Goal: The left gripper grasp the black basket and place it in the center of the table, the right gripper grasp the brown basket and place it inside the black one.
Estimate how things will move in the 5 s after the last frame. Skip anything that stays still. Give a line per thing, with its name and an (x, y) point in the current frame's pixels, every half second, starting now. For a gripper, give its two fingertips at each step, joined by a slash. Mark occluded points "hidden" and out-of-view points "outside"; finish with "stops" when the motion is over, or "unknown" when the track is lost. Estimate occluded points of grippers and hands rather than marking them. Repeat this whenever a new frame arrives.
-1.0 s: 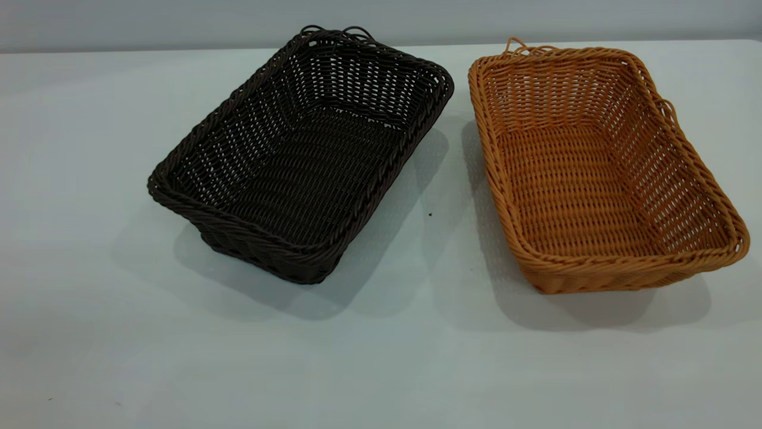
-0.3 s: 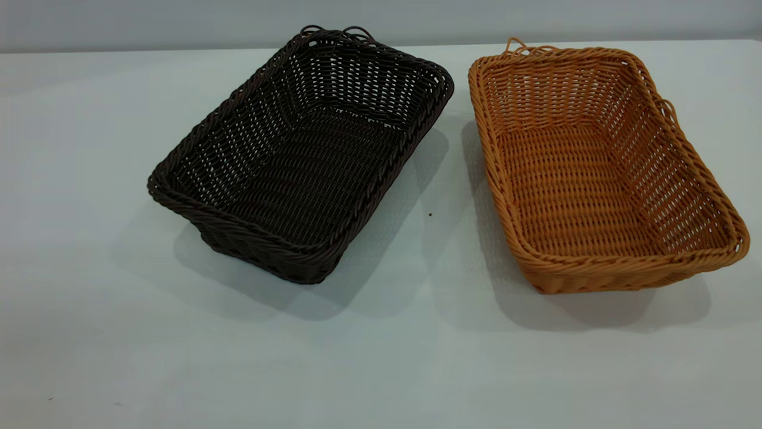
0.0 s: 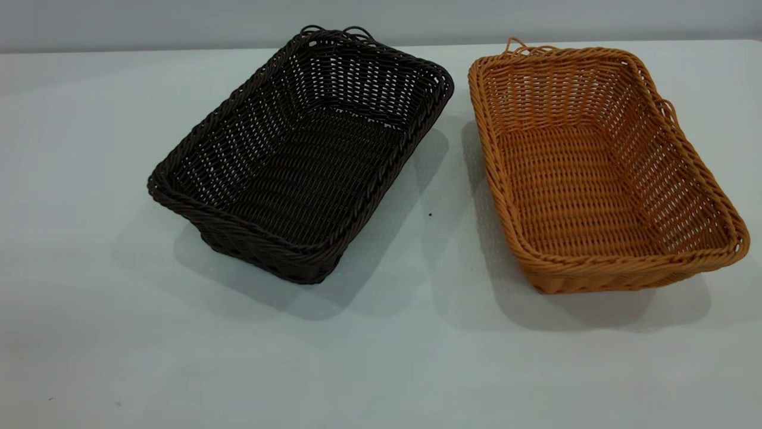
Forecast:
black wicker basket: (302, 157) (302, 157) (302, 157) (302, 157) (302, 157) (301, 156) (293, 144) (277, 121) (261, 99) (319, 159) (364, 203)
brown wicker basket: (601, 172) (601, 172) (601, 172) (601, 172) (601, 172) (601, 172) (594, 166) (574, 151) (555, 136) (608, 61) (626, 9)
robot's left gripper: outside outside outside outside (178, 46)/(217, 53) (218, 109)/(253, 117) (244, 73)/(248, 74) (231, 16)/(236, 18) (230, 21)/(234, 24) (321, 69)/(321, 74) (381, 95)/(380, 112)
robot's right gripper: outside outside outside outside outside outside (692, 183)/(754, 237) (610, 231)/(652, 287) (641, 216)/(647, 222) outside outside

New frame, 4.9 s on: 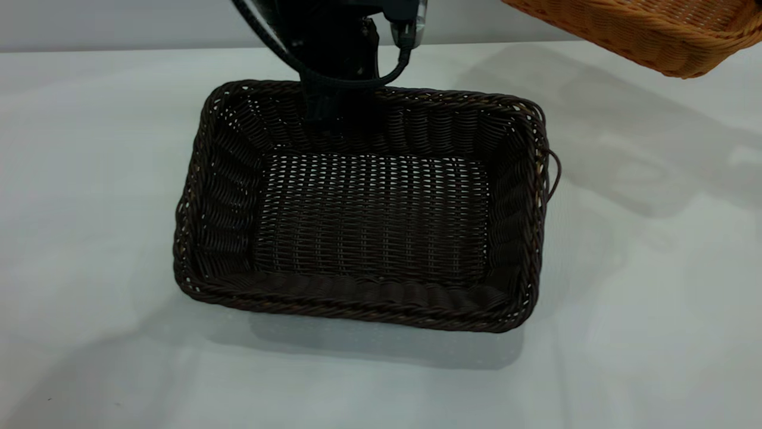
brown wicker basket: (649, 5) (554, 21) (436, 55) (346, 105) (366, 135) (379, 156) stops
robot's left gripper: (378, 107)/(377, 116) (359, 30)/(372, 66) outside outside outside outside outside outside stops
robot's right gripper: outside outside/(761, 5) (581, 41)/(586, 46) (526, 86)/(532, 89) (530, 134)/(539, 139) (519, 121)/(571, 143) outside outside stops

